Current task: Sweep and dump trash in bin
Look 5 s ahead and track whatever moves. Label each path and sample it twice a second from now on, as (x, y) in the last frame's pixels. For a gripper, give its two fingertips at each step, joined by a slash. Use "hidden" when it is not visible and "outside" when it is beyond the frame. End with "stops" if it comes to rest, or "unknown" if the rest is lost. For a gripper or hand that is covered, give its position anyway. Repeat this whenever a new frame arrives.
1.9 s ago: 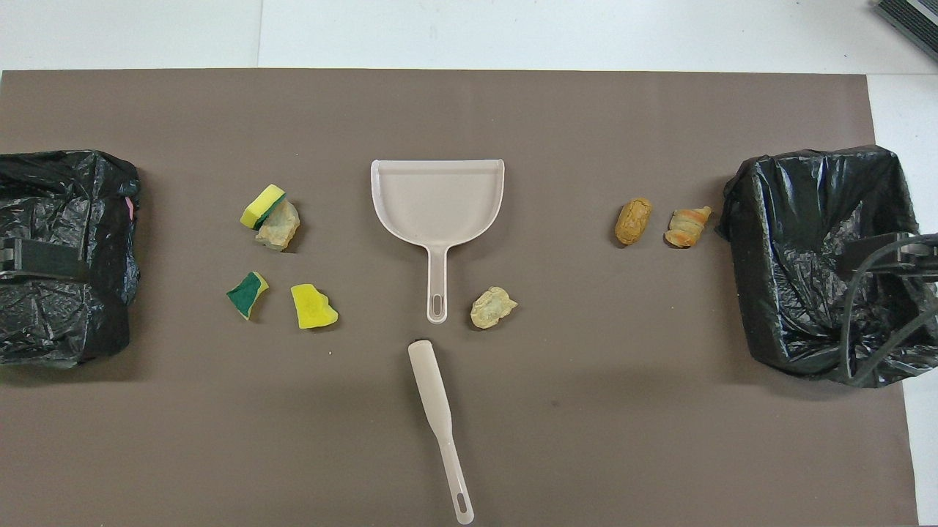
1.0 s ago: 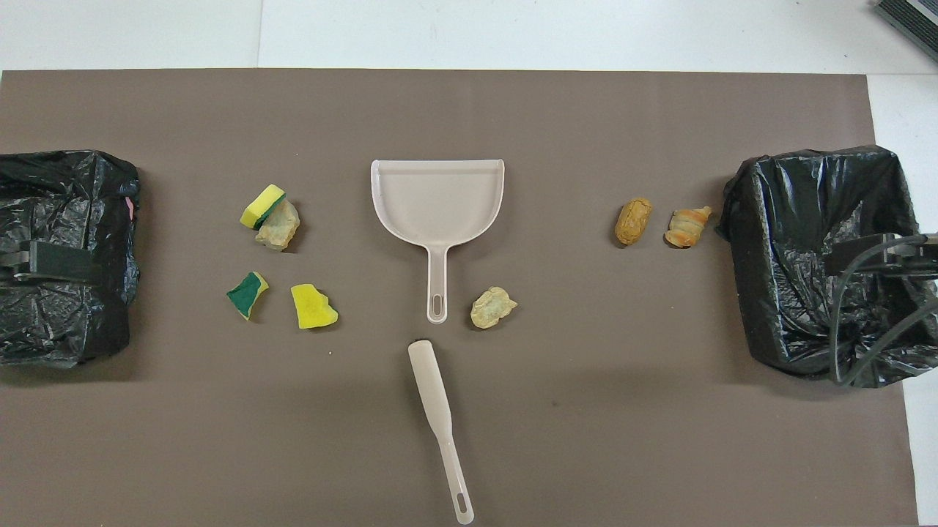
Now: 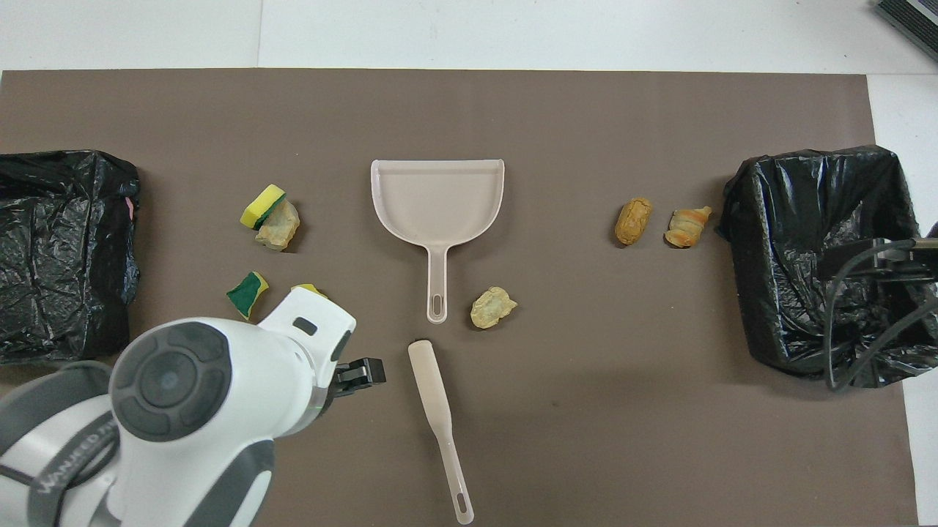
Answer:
beige hand brush: (440, 426) (440, 426) (440, 426) (439, 426) (427, 425) (356, 382) (227, 327) (166, 250) (196, 222) (246, 239) (211, 231)
yellow sponge piece with green edge: (262, 205) (262, 205) (262, 205) (262, 205) (262, 205) (262, 205) (262, 205) (262, 205) (262, 205) (283, 213) (286, 200)
large croissant piece: (278, 225) (278, 225) (278, 225) (278, 225) (278, 225) (278, 225) (278, 225) (278, 225) (278, 225) (303, 231) (304, 227)
robot's left gripper: (360, 374)/(292, 393) (438, 425)/(380, 447) (470, 449)/(417, 473) (475, 467)/(429, 486) (458, 473)/(443, 479) (405, 431)/(388, 438) (224, 388)/(204, 390) (146, 302)/(128, 303) (186, 270)/(170, 269) (239, 289)/(224, 287) (217, 282)/(200, 285)
robot's right gripper: (905, 273)/(824, 269) (894, 276)/(813, 274) (898, 294)/(817, 291) (895, 303)/(815, 299) (802, 286)/(730, 284) (700, 261)/(636, 254) (557, 277)/(500, 267) (503, 280)/(453, 277) (481, 279)/(432, 281) (459, 285)/(416, 289) (457, 281)/(429, 284)

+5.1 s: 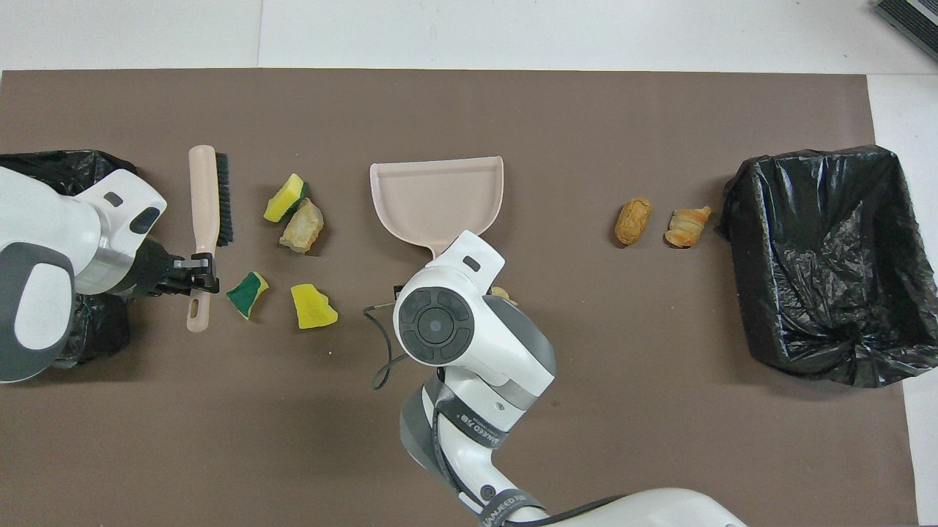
beige dustpan: (438, 215) (460, 201) (481, 207) (493, 231) (491, 249) (483, 270) stops
beige hand brush: (205, 230) (201, 272) (219, 289) (247, 282) (231, 257) (218, 248) (288, 261) (364, 280) (386, 297) (263, 285) (217, 308)
yellow sponge piece with green edge: (286, 198) (288, 200) (289, 201) (289, 200) (288, 199) (287, 199) (342, 213) (403, 234) (449, 248) (470, 257) (475, 259)
green-topped sponge piece: (248, 294) (248, 294) (252, 293) (271, 294) (270, 296) (270, 296) hidden hidden hidden (270, 296) (270, 296)
large croissant piece: (303, 227) (303, 227) (303, 227) (303, 227) (303, 227) (303, 227) (351, 245) (406, 268) (443, 283) stops
pale yellow food scrap: (492, 306) (492, 306) (492, 306) (493, 307) (498, 319) (502, 330) stops
robot's left gripper: (209, 285)/(193, 288) (206, 325)/(190, 332) (224, 331)/(209, 336) (257, 331)/(240, 334) (191, 312)/(174, 317) (209, 299)/(194, 300) (271, 299)/(256, 297) (355, 330)/(340, 326) (401, 347)/(384, 347) (285, 327)/(269, 333) (211, 355)/(195, 361)
robot's right gripper: (454, 280)/(433, 283) (474, 266)/(455, 269) (545, 250)/(528, 259) (566, 259)/(556, 275) (567, 257)/(564, 276) (557, 259)/(557, 278) stops

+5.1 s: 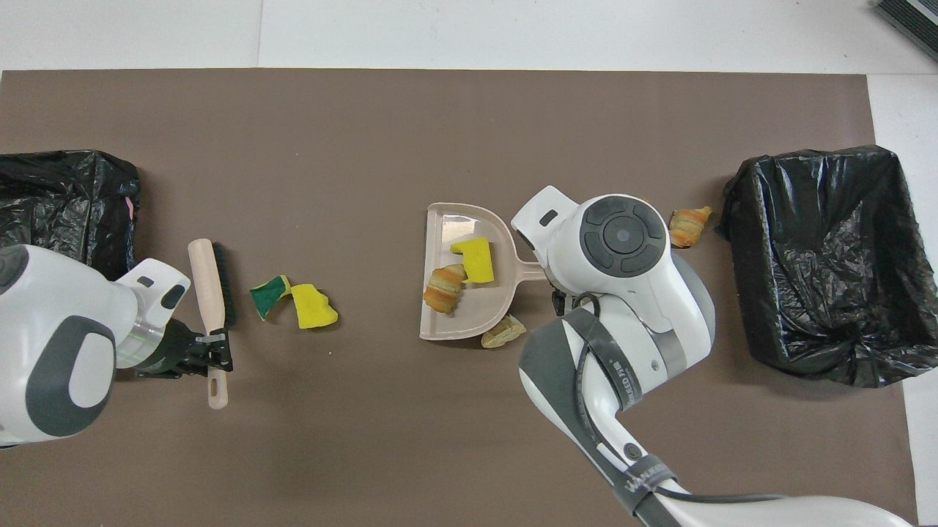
beige dustpan: (482, 271) (460, 280) (433, 288) (424, 290) (422, 289) (416, 287) (413, 281) (468, 262) (559, 230) (645, 235) (742, 247)
beige hand brush: (211, 318) (275, 335) (326, 338) (339, 328) (304, 314) (284, 324) (267, 326) (275, 345) (352, 381) (429, 396) (446, 424)
yellow sponge piece with green edge: (475, 259) (455, 268) (428, 275) (429, 273) (429, 269) (424, 266) (420, 259) (474, 241) (565, 214) (647, 216) (741, 224)
green-topped sponge piece: (270, 296) (306, 296) (354, 303) (379, 298) (369, 289) (361, 286) (355, 278) (404, 255) (496, 218) (580, 221) (683, 233)
yellow sponge piece: (312, 306) (331, 306) (366, 325) (389, 325) (384, 319) (377, 316) (371, 309) (420, 289) (509, 255) (595, 261) (695, 276)
large croissant piece: (444, 288) (425, 297) (413, 312) (427, 314) (426, 311) (420, 309) (414, 303) (465, 288) (553, 256) (639, 261) (736, 271)
robot's left gripper: (225, 363)/(209, 369) (288, 382)/(272, 386) (332, 384)/(317, 387) (367, 379)/(351, 382) (315, 368)/(296, 371) (292, 381)/(273, 385) (281, 383)/(262, 387) (284, 400)/(264, 404) (371, 440)/(352, 442) (449, 450)/(432, 452) (465, 470)/(449, 473)
robot's right gripper: (556, 260)/(556, 279) (537, 266)/(538, 284) (509, 274)/(510, 292) (503, 276)/(503, 294) (502, 276)/(503, 294) (494, 274)/(494, 292) (491, 270)/(491, 289) (553, 258)/(552, 277) (654, 233)/(652, 252) (737, 232)/(737, 252) (834, 236)/(836, 256)

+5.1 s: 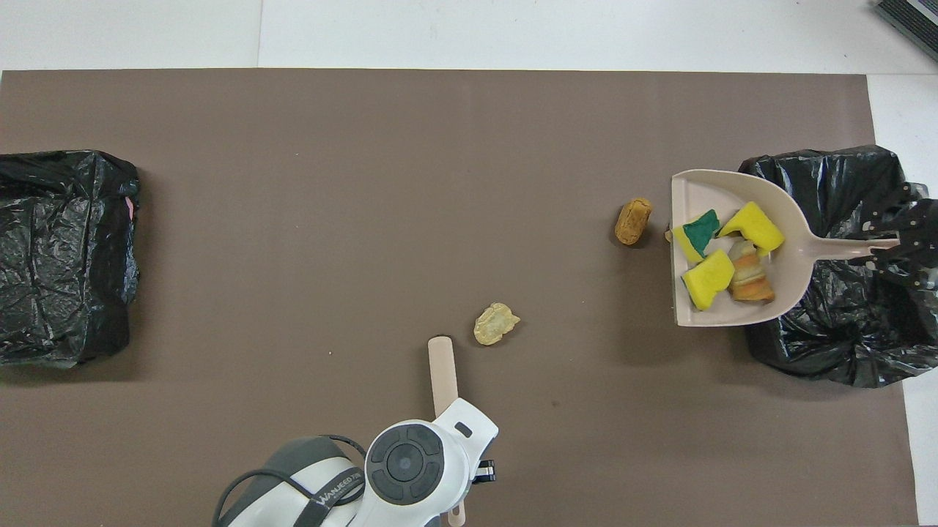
beige dustpan: (755, 249) (868, 273) (919, 276) (930, 273) (937, 262) (925, 256) (862, 244) (763, 227) (681, 200) (577, 200) (486, 201)
yellow sponge piece with green edge: (753, 225) (869, 244) (914, 241) (898, 238) (846, 223) (832, 227) (830, 233) (830, 233) hidden hidden (830, 233)
green-topped sponge piece: (696, 234) (806, 257) (853, 260) (842, 260) (813, 255) (803, 260) (797, 262) (797, 262) hidden hidden (797, 262)
yellow sponge piece: (708, 278) (818, 301) (861, 302) (843, 302) (828, 293) (838, 293) (838, 294) (838, 294) hidden hidden (838, 294)
large croissant piece: (749, 272) (863, 293) (909, 289) (885, 285) (848, 273) hidden hidden (846, 271) hidden hidden (846, 271)
robot's left gripper: (464, 474)/(448, 476) (469, 465)/(430, 472) (403, 351)/(350, 374) (301, 297)/(247, 319) (179, 292)/(114, 302) (107, 308)/(24, 316) (76, 304)/outside (89, 321)/(2, 331) (90, 319)/(4, 330) (90, 309)/(4, 320) (100, 281)/(17, 291)
robot's right gripper: (848, 237)/(850, 258) outside outside outside outside outside outside (889, 246)/(881, 269) (770, 259)/(751, 273) (616, 272)/(595, 276) (503, 270)/(483, 272)

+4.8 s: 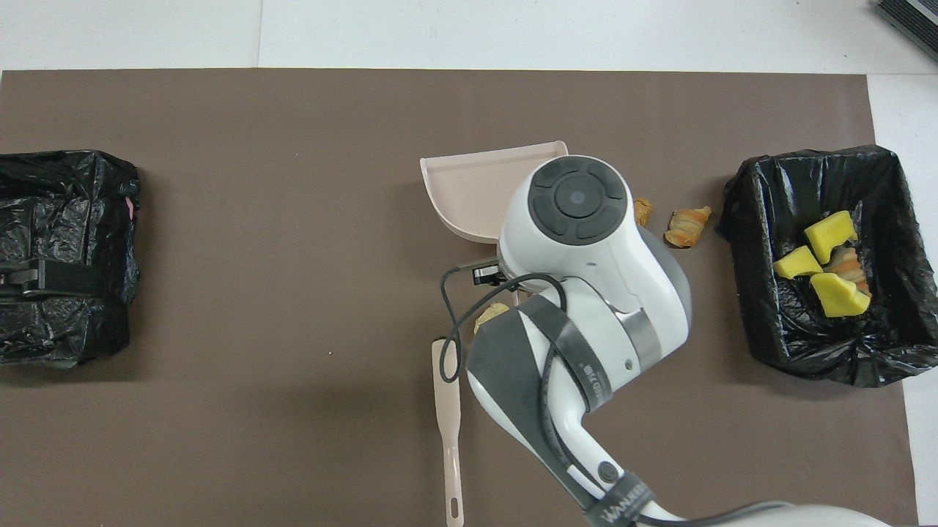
beige dustpan: (501, 203) (451, 195) (447, 188) (447, 187) (447, 187) (447, 187) (447, 187) (447, 187) (417, 177) (369, 159) (336, 217)
beige hand brush: (448, 427) (448, 427) (448, 427) (448, 427) (448, 427) (448, 427) (448, 427) (448, 427) (469, 411) (514, 380) (606, 317)
robot's left gripper: (93, 287)/(8, 298) (116, 276)/(35, 285) (132, 254)/(53, 262) (191, 195)/(120, 206) (316, 187)/(251, 198) (434, 220)/(376, 228) (465, 255)/(411, 260) (456, 258)/(425, 261) (434, 251)/(415, 250) (329, 229)/(310, 221) (245, 272)/(232, 256)
robot's right gripper: (527, 275)/(506, 278) (462, 253)/(444, 254) (462, 244)/(414, 243) (461, 313)/(399, 311) (482, 395)/(421, 395) (476, 453)/(417, 453) (477, 461)/(429, 460) (466, 464)/(439, 464) (454, 453)/(438, 452) (517, 418)/(500, 417) (613, 354)/(595, 355)

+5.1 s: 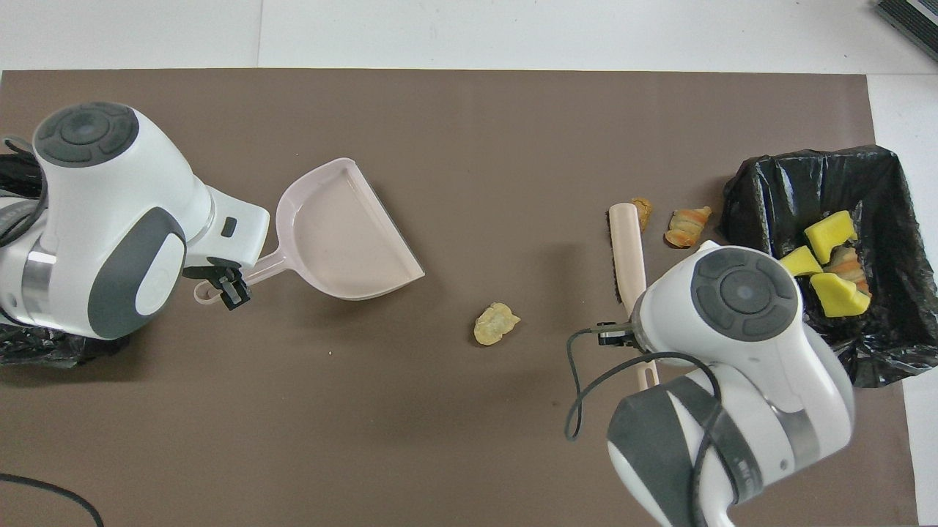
beige dustpan: (328, 240) (363, 306) (384, 323) (390, 319) (394, 319) (400, 316) (404, 312) (407, 312) (401, 301) (369, 266) (327, 240)
beige hand brush: (635, 297) (710, 263) (714, 252) (655, 260) (606, 264) (608, 257) (577, 276) (499, 321) (470, 341) (495, 354) (475, 408)
pale yellow food scrap: (495, 324) (495, 324) (495, 324) (495, 324) (495, 324) (495, 321) (489, 320) (452, 330) (402, 327) (375, 292) (336, 266)
golden-brown nugget: (632, 221) (632, 221) (632, 221) (601, 224) (535, 233) (506, 237) (491, 249) (434, 278) (380, 283) (350, 249) (303, 225)
small croissant piece: (687, 227) (687, 227) (679, 228) (638, 235) (573, 247) (550, 249) (531, 267) (474, 310) (426, 314) (403, 277) (363, 247)
robot's left gripper: (240, 291)/(229, 275) (277, 355)/(272, 336) (294, 366)/(287, 348) (308, 368)/(299, 351) (308, 368)/(298, 351) (319, 370)/(310, 353) (336, 373)/(324, 357) (338, 372)/(326, 357) (338, 367)/(325, 352) (318, 337)/(304, 324) (228, 325)/(210, 315)
robot's right gripper: (648, 336)/(630, 337) (745, 290)/(728, 292) (734, 278)/(718, 281) (666, 290)/(651, 294) (607, 303)/(592, 308) (653, 274)/(638, 280) (604, 293)/(592, 302) (525, 346)/(514, 355) (493, 368)/(481, 378) (527, 387)/(510, 394) (472, 464)/(454, 466)

